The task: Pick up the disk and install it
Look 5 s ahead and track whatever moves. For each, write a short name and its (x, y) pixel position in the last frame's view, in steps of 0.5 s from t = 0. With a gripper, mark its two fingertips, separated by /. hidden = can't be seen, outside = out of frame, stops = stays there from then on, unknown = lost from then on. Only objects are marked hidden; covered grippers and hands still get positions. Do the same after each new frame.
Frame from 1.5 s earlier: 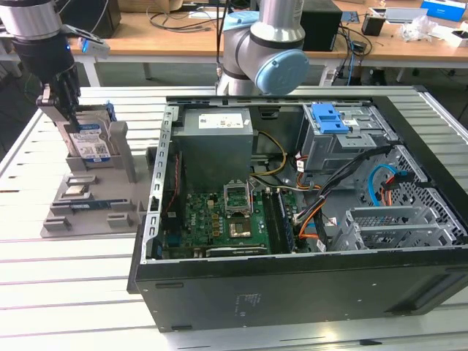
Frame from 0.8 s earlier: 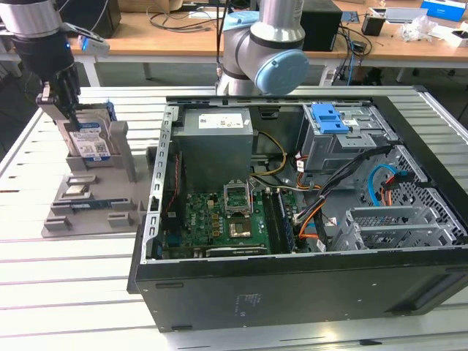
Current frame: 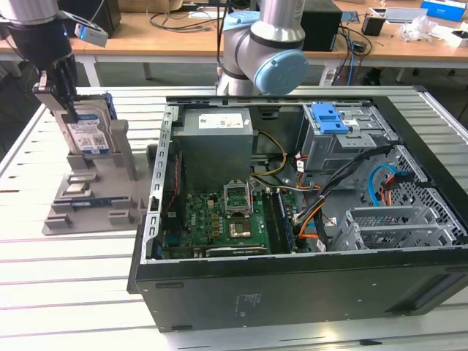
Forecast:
hard disk in blue caddy: (86, 127) (84, 122) (83, 116) (82, 110) (81, 105) (76, 87) (71, 69) (68, 59) (63, 49) (59, 37) (55, 26)
black two-finger gripper: (70, 121)/(74, 113) (68, 115)/(72, 106) (66, 109)/(70, 100) (64, 102)/(68, 93) (61, 96)/(66, 87) (55, 78)/(60, 69) (48, 59)/(53, 51) (43, 48)/(48, 40) (38, 37)/(43, 29) (32, 23)/(38, 16) (28, 11)/(34, 5)

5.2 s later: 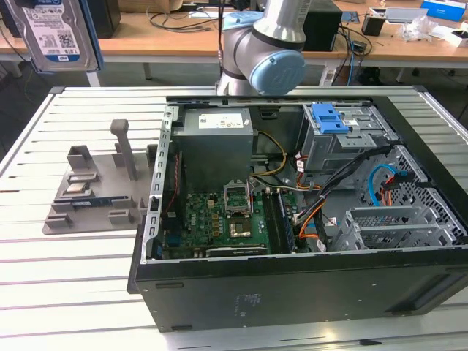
hard disk in blue caddy: (54, 21) (53, 16) (52, 11) (51, 5) (57, 5) (64, 5) (77, 6) (94, 7) (110, 8) (126, 8) (147, 8)

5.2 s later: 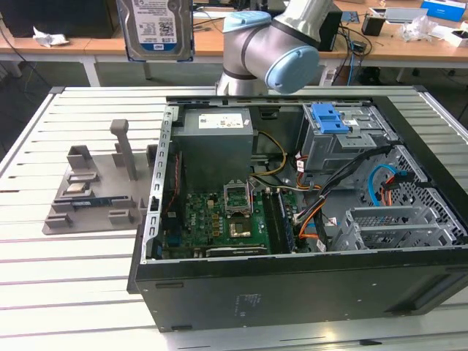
hard disk in blue caddy: (155, 8) (181, 8) (203, 9) (220, 9) (237, 9) (250, 10) (263, 11) (276, 11) (283, 15) (286, 19) (290, 25)

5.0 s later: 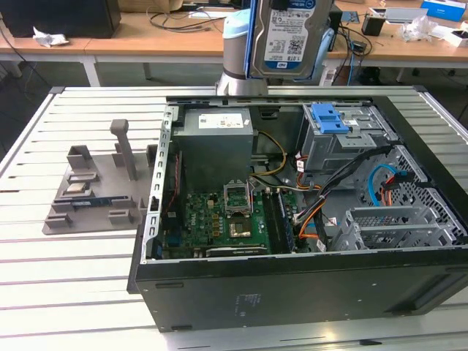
hard disk in blue caddy: (290, 25) (294, 30) (299, 34) (303, 38) (307, 42) (312, 48) (317, 55) (320, 62) (322, 65) (324, 67) (326, 70)
black two-finger gripper: (279, 9)/(278, 1) (284, 13)/(282, 5) (288, 18)/(286, 9) (292, 22)/(290, 12) (296, 26)/(294, 15) (301, 32)/(298, 21) (305, 39)/(302, 27) (308, 46)/(305, 34) (310, 50)/(307, 38) (311, 54)/(308, 41) (313, 57)/(310, 44)

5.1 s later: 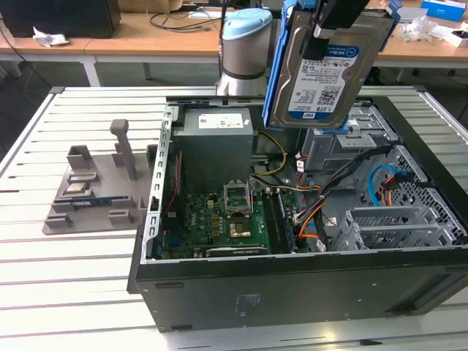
hard disk in blue caddy: (326, 70) (331, 79) (336, 88) (341, 97) (345, 105) (350, 114) (355, 127) (371, 132) (386, 136) (399, 138) (411, 145)
black two-finger gripper: (313, 58)/(310, 45) (318, 67)/(314, 53) (322, 77)/(318, 62) (327, 86)/(323, 71) (332, 96)/(327, 80) (336, 105)/(330, 89) (341, 119)/(336, 102) (359, 125)/(353, 108) (376, 130)/(369, 113) (392, 134)/(384, 116) (409, 141)/(401, 124)

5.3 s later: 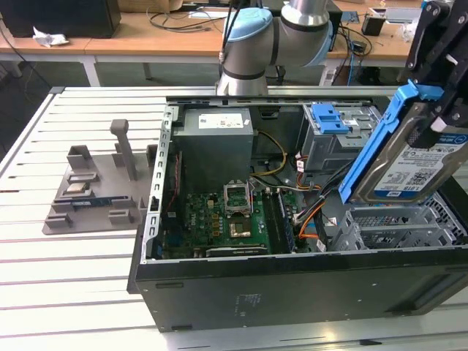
hard disk in blue caddy: (419, 150) (423, 158) (426, 162) (427, 163) (428, 163) (428, 164) (428, 166) (427, 168) (425, 172) (423, 177) (421, 183)
black two-finger gripper: (420, 146)/(411, 129) (425, 154)/(416, 136) (428, 159)/(419, 141) (429, 159)/(421, 141) (431, 159)/(422, 142) (431, 160)/(423, 142) (431, 162)/(422, 145) (430, 165)/(421, 147) (428, 169)/(419, 152) (425, 174)/(417, 157) (422, 180)/(414, 162)

